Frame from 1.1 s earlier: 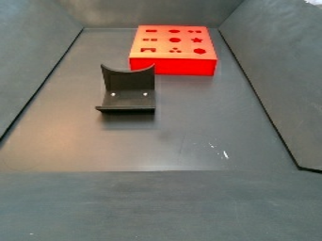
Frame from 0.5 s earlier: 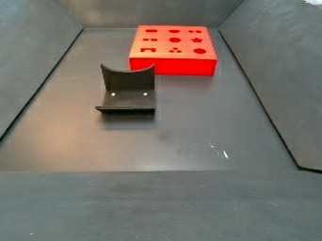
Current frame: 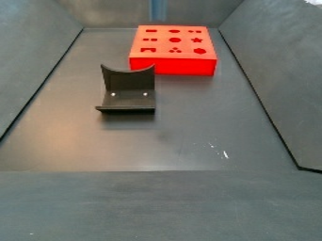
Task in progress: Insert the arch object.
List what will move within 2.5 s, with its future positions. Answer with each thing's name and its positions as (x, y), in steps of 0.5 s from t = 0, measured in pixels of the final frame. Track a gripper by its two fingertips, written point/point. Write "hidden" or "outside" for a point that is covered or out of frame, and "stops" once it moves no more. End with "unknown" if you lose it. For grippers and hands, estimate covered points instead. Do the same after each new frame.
blue arch peg: (158, 1) (146, 12) (141, 22) (145, 29) (147, 32) (149, 36)
robot gripper: outside outside (131, 16)/(150, 17) (135, 23)/(154, 24) (137, 27)/(156, 27) (139, 31)/(158, 31)

